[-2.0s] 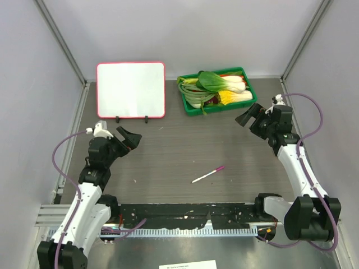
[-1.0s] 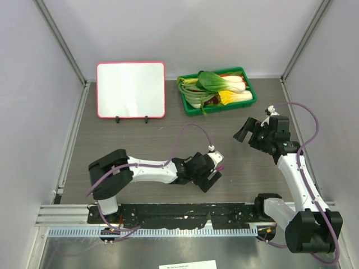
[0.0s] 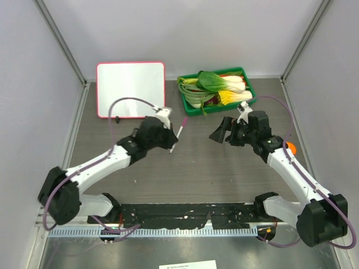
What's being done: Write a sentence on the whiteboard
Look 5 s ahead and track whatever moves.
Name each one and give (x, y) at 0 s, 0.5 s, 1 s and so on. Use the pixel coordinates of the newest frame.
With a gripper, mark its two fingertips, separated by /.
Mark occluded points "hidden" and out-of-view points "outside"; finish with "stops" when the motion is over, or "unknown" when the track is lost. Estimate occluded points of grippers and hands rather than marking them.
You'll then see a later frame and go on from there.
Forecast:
white marker with magenta cap: (178, 135) (173, 133) (174, 137) (181, 129) (181, 128) (183, 129) stops
robot's left gripper: (178, 140)/(178, 140) (171, 137)/(171, 137) (170, 141)/(172, 142) (173, 145)/(177, 146) (175, 147)/(175, 147) (175, 148)/(175, 148) stops
robot's right gripper: (210, 137)/(225, 139) (174, 130)/(182, 129) (172, 130)/(173, 130) (178, 124)/(180, 124) (175, 127)/(184, 125) (174, 134)/(178, 133) (175, 137)/(177, 136) (176, 139)/(178, 139) stops

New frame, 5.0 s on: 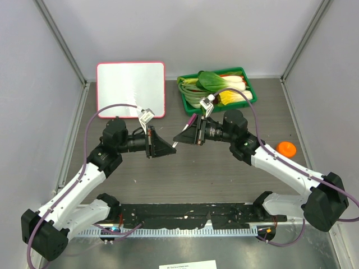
white marker with magenta cap: (185, 131) (185, 131) (191, 135) (215, 131) (219, 131) (219, 130) (221, 131) (225, 133) (234, 135) (244, 138) (243, 137)
pink-framed whiteboard: (131, 90) (131, 90) (131, 90) (131, 90) (131, 90) (130, 90) (135, 97) (150, 117) (168, 128) (185, 136) (185, 136)
robot's left gripper: (176, 150)/(176, 150) (175, 150)/(176, 151) (170, 143)/(180, 146) (156, 134)/(172, 132) (141, 129)/(155, 128) (148, 120)/(150, 120) (147, 129)/(148, 129) (165, 150)/(167, 150) (192, 169)/(194, 169) (205, 171)/(218, 171) (195, 165)/(214, 166)
robot's right gripper: (174, 139)/(176, 139) (175, 140)/(175, 140) (184, 139)/(185, 139) (208, 135)/(209, 135) (212, 134)/(213, 135) (211, 134)/(213, 135) (212, 133)/(213, 134) (216, 135)/(218, 136) (229, 138)/(231, 138) (237, 142)/(240, 142) (236, 140)/(239, 140)

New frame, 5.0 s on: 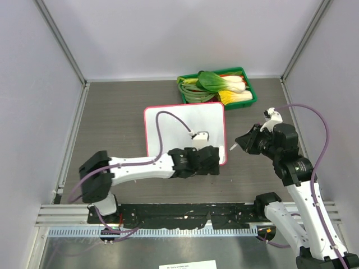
white marker with magenta cap: (244, 137) (233, 136) (232, 134) (228, 134) (225, 133) (224, 133) (224, 133) (223, 132) (224, 129) (222, 128) (209, 131)
pink-framed whiteboard: (185, 136) (185, 136) (185, 136) (186, 135) (187, 137) (192, 146) (193, 149) (194, 153) stops
robot's left gripper: (199, 167)/(218, 167) (162, 174)/(179, 175) (170, 175)/(182, 175) (174, 172)/(175, 172) (177, 175)/(178, 175) (182, 186)/(183, 186) (183, 189)/(184, 189) (178, 196)/(192, 196) (171, 191)/(192, 193) (171, 146)/(191, 147) (137, 129)/(152, 124)
robot's right gripper: (237, 140)/(239, 140) (228, 138)/(230, 138) (225, 136)/(227, 136) (222, 136)/(224, 137) (219, 134)/(221, 135) (218, 134)/(220, 135) (218, 134)/(220, 135) (217, 133)/(218, 133) (218, 130)/(219, 130) (217, 130)/(219, 130) (206, 132)/(207, 132)

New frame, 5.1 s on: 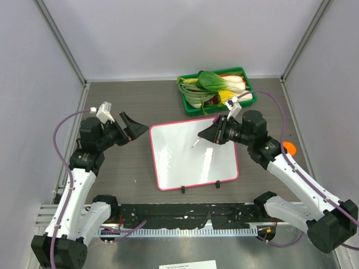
white marker with magenta cap: (206, 131) (199, 129) (192, 128) (192, 127) (191, 124) (190, 125) (190, 127) (190, 127) (192, 129) (205, 129) (212, 130)
robot's left gripper: (136, 133)/(148, 127) (146, 144)/(152, 137) (157, 132)/(166, 137) (178, 138)/(186, 142) (186, 141)/(186, 142) (183, 144)/(183, 144) (183, 146)/(183, 147) (183, 147)/(183, 148) (175, 144)/(183, 151) (157, 144)/(171, 147) (143, 145)/(155, 141)
robot's right gripper: (200, 134)/(201, 134) (189, 134)/(191, 134) (184, 131)/(185, 131) (183, 132)/(184, 132) (183, 131)/(184, 131) (179, 136)/(189, 133) (178, 138)/(182, 137) (179, 139)/(180, 139) (182, 139)/(183, 139) (196, 135)/(198, 134) (205, 134)/(207, 134)

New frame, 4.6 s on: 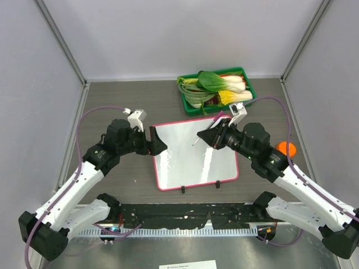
white marker with magenta cap: (208, 128) (213, 130) (217, 132) (216, 131) (211, 130) (211, 133) (210, 134) (208, 134) (207, 133) stops
robot's left gripper: (152, 144)/(167, 146) (144, 148)/(155, 142) (148, 149)/(156, 142) (146, 148)/(155, 143) (146, 147)/(155, 142) (146, 145)/(154, 140) (147, 148)/(155, 143) (149, 149)/(157, 143) (150, 148)/(157, 143) (155, 148)/(161, 144) (160, 146)/(163, 146)
robot's right gripper: (199, 133)/(200, 133) (205, 134)/(207, 134) (209, 136)/(211, 135) (208, 135)/(210, 135) (200, 132)/(202, 131) (203, 138)/(205, 137) (201, 139)/(203, 138) (199, 139)/(200, 139) stops

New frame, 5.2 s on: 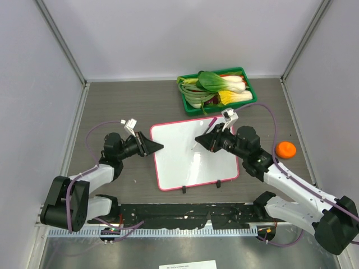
white marker with magenta cap: (204, 133) (197, 132) (189, 129) (181, 128) (177, 129) (175, 130) (174, 127) (175, 124) (177, 126) stops
robot's right gripper: (196, 138)/(198, 138) (189, 138)/(191, 137) (181, 133)/(183, 132) (173, 133)/(174, 132) (169, 133)/(171, 132) (168, 135)/(170, 134) (169, 132)/(171, 131) (171, 127)/(172, 126) (172, 129)/(174, 128) (174, 133)/(176, 132) (174, 131)/(176, 130)

